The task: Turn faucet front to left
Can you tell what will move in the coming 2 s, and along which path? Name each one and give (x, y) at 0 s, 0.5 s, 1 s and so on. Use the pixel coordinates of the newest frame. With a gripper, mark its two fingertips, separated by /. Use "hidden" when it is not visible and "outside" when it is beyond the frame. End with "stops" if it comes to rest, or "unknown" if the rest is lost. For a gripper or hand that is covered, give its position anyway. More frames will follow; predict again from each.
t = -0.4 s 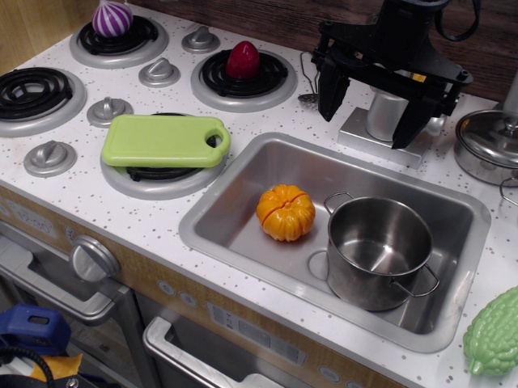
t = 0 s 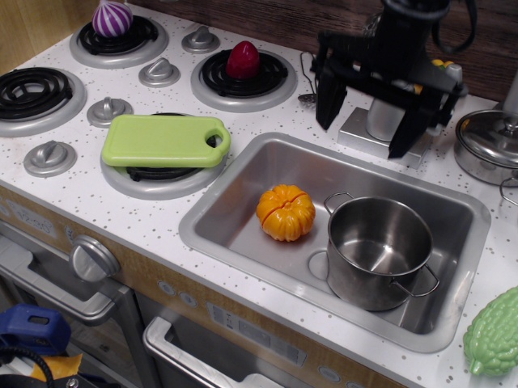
silver faucet: (397, 66) (397, 66) (397, 66) (389, 62) (382, 56)
black robot gripper: (325, 129)/(392, 158) (370, 147)/(438, 175) (390, 129)/(456, 155) (366, 105)/(426, 132) (339, 78)/(393, 105)

